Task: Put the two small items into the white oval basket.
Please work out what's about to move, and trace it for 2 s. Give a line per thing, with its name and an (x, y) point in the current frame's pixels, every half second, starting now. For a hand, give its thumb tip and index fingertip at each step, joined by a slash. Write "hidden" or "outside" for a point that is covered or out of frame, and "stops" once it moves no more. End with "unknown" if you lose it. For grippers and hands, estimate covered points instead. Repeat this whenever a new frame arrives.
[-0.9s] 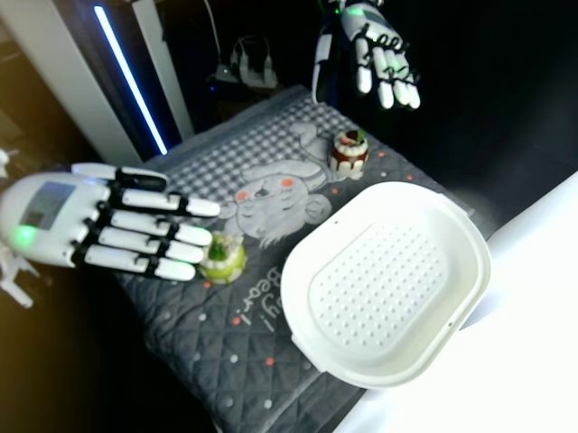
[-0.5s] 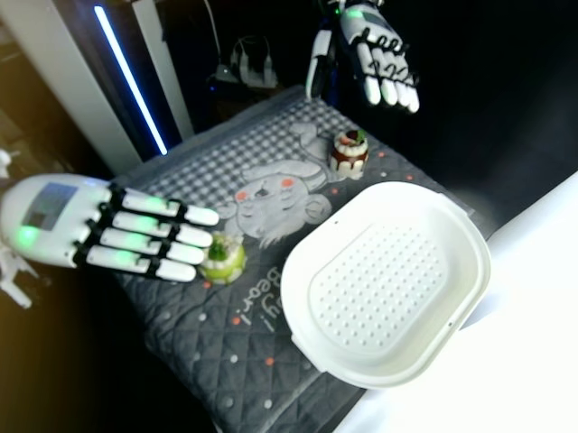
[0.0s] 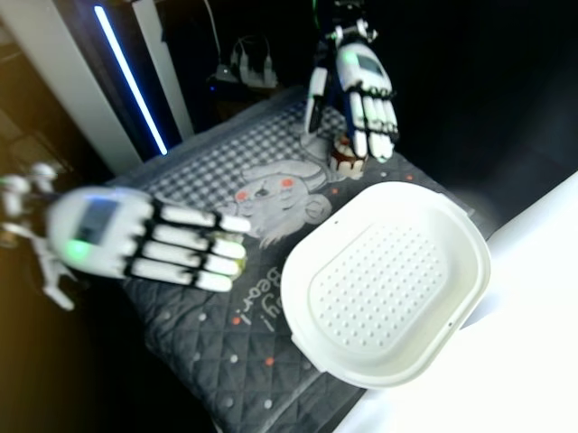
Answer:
brown and cream toy cake: (349, 153) (349, 153) (367, 149) (385, 144) (399, 141)
left robot hand: (197, 220)/(249, 226) (208, 245)/(260, 259) (221, 233)/(271, 252) (235, 221)/(282, 245) (246, 211)/(291, 240)
right robot hand: (308, 132)/(360, 155) (320, 149)/(350, 180) (337, 151)/(365, 169) (355, 154)/(379, 158) (369, 156)/(390, 149)

